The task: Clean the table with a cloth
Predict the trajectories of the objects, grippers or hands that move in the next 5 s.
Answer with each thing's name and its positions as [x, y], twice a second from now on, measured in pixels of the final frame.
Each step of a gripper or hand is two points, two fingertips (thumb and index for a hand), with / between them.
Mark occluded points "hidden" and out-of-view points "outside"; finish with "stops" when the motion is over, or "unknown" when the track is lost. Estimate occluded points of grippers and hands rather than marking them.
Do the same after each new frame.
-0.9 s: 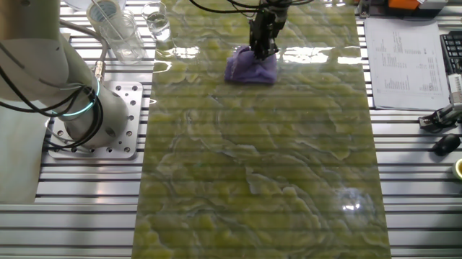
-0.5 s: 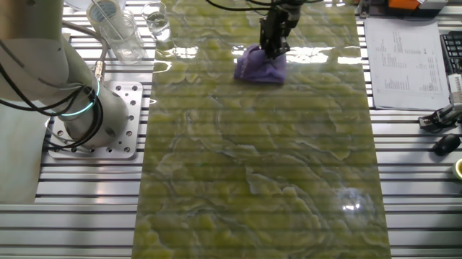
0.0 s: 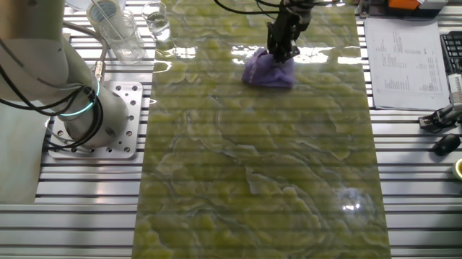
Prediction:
purple cloth: [269, 70] [274, 81] [275, 93] [277, 100] [279, 104] [280, 104] [279, 104] [278, 103] [287, 124] [292, 129] [296, 132]
human hand: outside outside outside outside [280, 45]/[294, 35] [280, 46]/[295, 36] [282, 48]/[296, 38] [282, 47]/[297, 40] [282, 59]/[298, 55] [289, 69]/[305, 64] outside
gripper: [271, 65]/[272, 67] [275, 77]/[276, 79] [275, 90]/[276, 92] [279, 95]/[280, 97] [280, 97]/[281, 99] [279, 98]/[280, 100] [280, 98]/[281, 100] [279, 97]/[280, 100] [285, 117]/[286, 120] [297, 126]/[298, 129] [295, 125]/[297, 130]

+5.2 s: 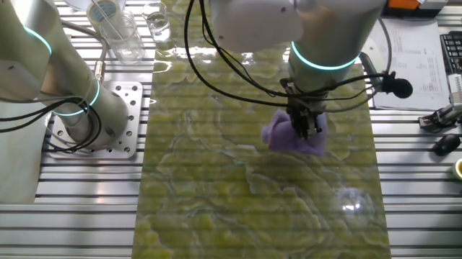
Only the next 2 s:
purple cloth: [296, 133] [300, 140] stops
gripper: [295, 125]/[297, 131] [295, 123]/[300, 134] [290, 118]/[304, 150] [287, 122]/[300, 156] [289, 136]/[293, 150]

